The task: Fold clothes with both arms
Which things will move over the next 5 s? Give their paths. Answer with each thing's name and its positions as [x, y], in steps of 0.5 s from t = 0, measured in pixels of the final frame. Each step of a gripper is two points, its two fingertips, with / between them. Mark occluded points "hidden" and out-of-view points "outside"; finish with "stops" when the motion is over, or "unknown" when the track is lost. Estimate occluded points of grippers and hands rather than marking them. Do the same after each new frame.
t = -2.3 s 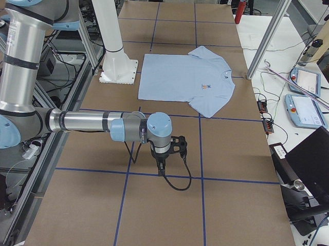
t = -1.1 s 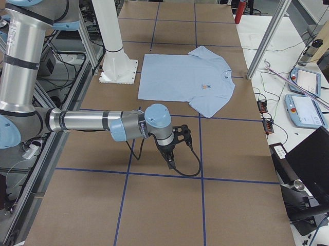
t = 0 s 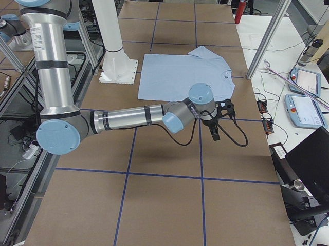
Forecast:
robot's right gripper: [212, 122]/[217, 138] [217, 102]/[219, 115] [213, 106]/[214, 116] [210, 111]/[211, 119] [210, 113]/[210, 120] [210, 114]/[210, 119] [211, 111]/[211, 111] [213, 91]/[213, 91] [207, 83]/[207, 83] [205, 78]/[205, 81] [213, 70]/[213, 78]

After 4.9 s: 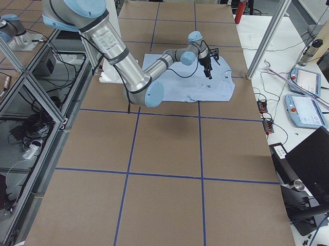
robot's left gripper: outside [209, 9]/[205, 14] [205, 28]/[204, 31] [205, 41]/[205, 43] [205, 44]/[205, 47] [203, 46]/[203, 48] [203, 47]/[203, 48] [205, 51]/[205, 51] [204, 57]/[204, 57] [203, 62]/[203, 62] [203, 64]/[203, 64]
robot's right gripper: [212, 71]/[212, 79] [227, 75]/[229, 85] [233, 98]/[239, 111] [232, 103]/[238, 116] stops

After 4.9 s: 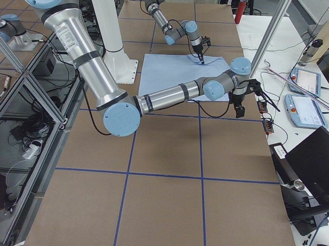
robot's left gripper: [203, 64]/[203, 64] [203, 63]/[203, 66] [200, 53]/[199, 59] [190, 45]/[188, 49] [171, 44]/[170, 48] [154, 51]/[155, 54] [145, 54]/[146, 57] stops
robot's right gripper: [232, 104]/[238, 117] [230, 104]/[237, 116] [222, 97]/[226, 109] [192, 87]/[192, 98] [164, 84]/[160, 95] [154, 83]/[149, 94] stops

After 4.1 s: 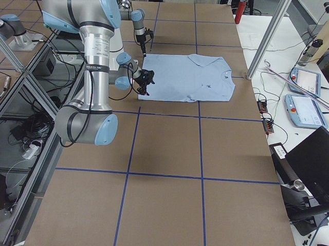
robot's left gripper: [145, 55]/[145, 57] [145, 56]/[145, 57] [145, 56]/[145, 56] [146, 56]/[146, 56] [145, 57]/[145, 57] [145, 57]/[145, 57] [145, 57]/[145, 57] [145, 57]/[145, 57] [145, 57]/[145, 57] [145, 56]/[145, 56] [141, 38]/[141, 38]
robot's right gripper: [154, 84]/[149, 95] [154, 84]/[149, 95] [153, 86]/[148, 96] [150, 92]/[145, 100] [145, 93]/[140, 100] [142, 96]/[138, 103] [141, 97]/[138, 103] [141, 96]/[137, 101] [140, 98]/[139, 99] [141, 94]/[141, 94] [137, 75]/[137, 75]

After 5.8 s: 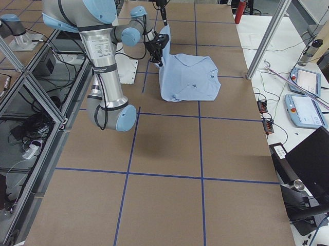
light blue t-shirt: [185, 75] [189, 75] [193, 74] [194, 76] stops
robot's left gripper: [166, 26]/[166, 26] [184, 29]/[184, 29] [197, 40]/[197, 40] [205, 50]/[205, 50] [207, 53]/[207, 54] [206, 52]/[206, 54] [196, 44]/[196, 49] [180, 48]/[179, 52] [175, 52]/[175, 55] [175, 53]/[175, 56] [174, 54]/[174, 56]
robot's right gripper: [161, 66]/[161, 66] [187, 70]/[187, 71] [204, 80]/[204, 81] [212, 91]/[212, 91] [212, 95]/[211, 95] [212, 93]/[210, 97] [212, 85]/[210, 94] stops

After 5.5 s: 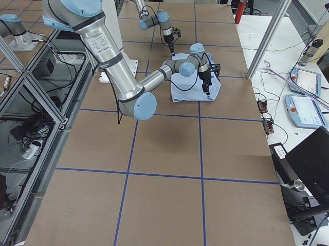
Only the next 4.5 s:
light blue t-shirt: [195, 77] [195, 77] [195, 77] [196, 74] [203, 67] [207, 62] stops
robot's left gripper: [173, 54]/[174, 56] [174, 55]/[174, 56] [174, 55]/[174, 55] [184, 50]/[184, 50] [205, 41]/[205, 41] [220, 41]/[220, 41] [220, 35]/[219, 40] [219, 33]/[217, 40] stops
robot's right gripper: [210, 86]/[208, 95] [210, 86]/[208, 94] [210, 85]/[208, 94] [210, 85]/[208, 94] [210, 84]/[208, 93] [210, 81]/[208, 90] [207, 75]/[204, 85] [204, 75]/[200, 81] [199, 77]/[196, 82] [198, 77]/[196, 82]

